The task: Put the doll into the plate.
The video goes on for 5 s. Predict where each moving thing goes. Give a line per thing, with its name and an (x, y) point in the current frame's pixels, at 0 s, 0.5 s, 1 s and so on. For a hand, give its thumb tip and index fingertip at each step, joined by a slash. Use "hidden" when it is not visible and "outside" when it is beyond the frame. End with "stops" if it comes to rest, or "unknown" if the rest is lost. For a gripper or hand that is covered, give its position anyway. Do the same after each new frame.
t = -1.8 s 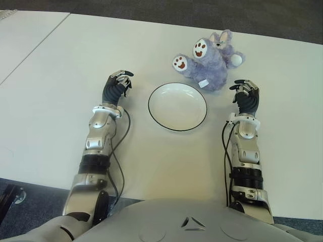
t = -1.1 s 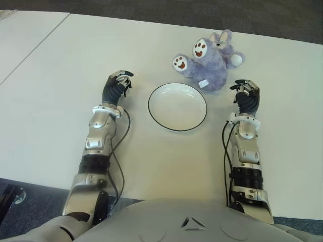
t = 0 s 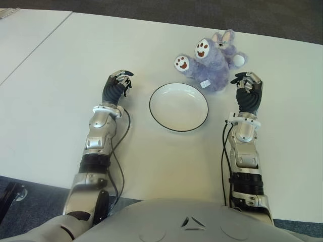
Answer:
right robot hand: (231, 82)/(236, 75) (232, 79)/(236, 71) (239, 61)/(245, 52) (246, 44)/(254, 32) (244, 36)/(257, 17) (233, 51)/(244, 24) (227, 64)/(233, 37) (225, 70)/(229, 46) (225, 75)/(226, 54) (224, 78)/(223, 57) (223, 75)/(222, 55)

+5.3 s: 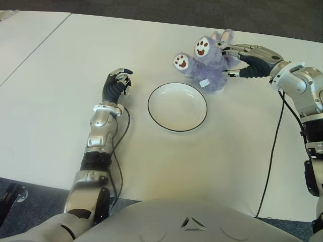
purple plush rabbit doll: (210, 63) (210, 63) (210, 63) (210, 63) (208, 63) (207, 64) (206, 64) (206, 64) (205, 63) stops
right robot hand: (223, 73)/(222, 52) (224, 66)/(222, 46) (226, 61)/(223, 41) (222, 64)/(220, 43) (213, 72)/(217, 52) (209, 77)/(213, 58) (207, 80)/(213, 60) (205, 83)/(213, 63) (203, 84)/(212, 66) stops

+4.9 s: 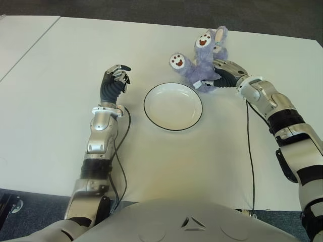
purple plush rabbit doll: (203, 62) (205, 61) (207, 59) (211, 58) (215, 56) (219, 52) (222, 48) (221, 44) (218, 42) (209, 45) (201, 53)
right robot hand: (201, 83)/(211, 65) (205, 80)/(213, 64) (208, 76)/(218, 62) (216, 74)/(224, 61) (221, 72)/(230, 58) (225, 66)/(236, 54) (228, 61)/(242, 50) (228, 58)/(243, 46) (226, 55)/(242, 43) (220, 60)/(236, 47) (213, 68)/(229, 54)

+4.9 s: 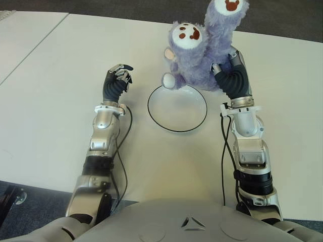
purple plush rabbit doll: (201, 50) (201, 62) (198, 67) (195, 73) (192, 79) (187, 83) (185, 83) (181, 86) (180, 85) (176, 88) (173, 92)
right robot hand: (213, 65)/(229, 51) (211, 79)/(227, 67) (208, 84)/(224, 71) (206, 90)/(221, 76) (203, 95)/(218, 80) (199, 99)/(212, 84) (198, 100)/(210, 85) (196, 103)/(207, 88) (194, 102)/(206, 87) (191, 105)/(202, 89) (190, 109)/(199, 92)

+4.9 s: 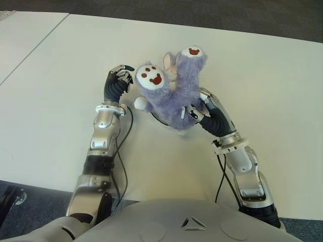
purple plush rabbit doll: (173, 91) (176, 95) (179, 97) (183, 98) stops
right robot hand: (189, 108)/(199, 91) (195, 110)/(201, 93) (198, 110)/(205, 94) (203, 111)/(212, 96) (213, 104)/(214, 87) (223, 95)/(214, 76) (236, 89)/(216, 74) (247, 87)/(222, 70) (257, 83)/(230, 66) (262, 79)/(234, 63) (262, 75)/(236, 59)

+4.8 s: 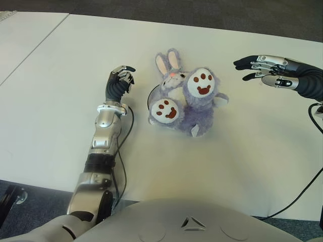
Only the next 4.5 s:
left robot hand: (132, 78)/(135, 71) (131, 77)/(135, 70) (131, 76)/(134, 69) (132, 77)/(135, 69) (132, 77)/(135, 70) (131, 76)/(135, 69) (129, 75)/(133, 68) (129, 75)/(133, 68) (132, 73)/(136, 66) (135, 72)/(139, 65)
right robot hand: (262, 79)/(234, 63) (261, 68)/(238, 53) (259, 59)/(243, 48) (252, 58)/(244, 55) (245, 58)/(241, 53) (238, 61)/(237, 54) (230, 69)/(230, 62) (226, 73)/(226, 66) (227, 74)/(228, 67) (231, 76)/(232, 69)

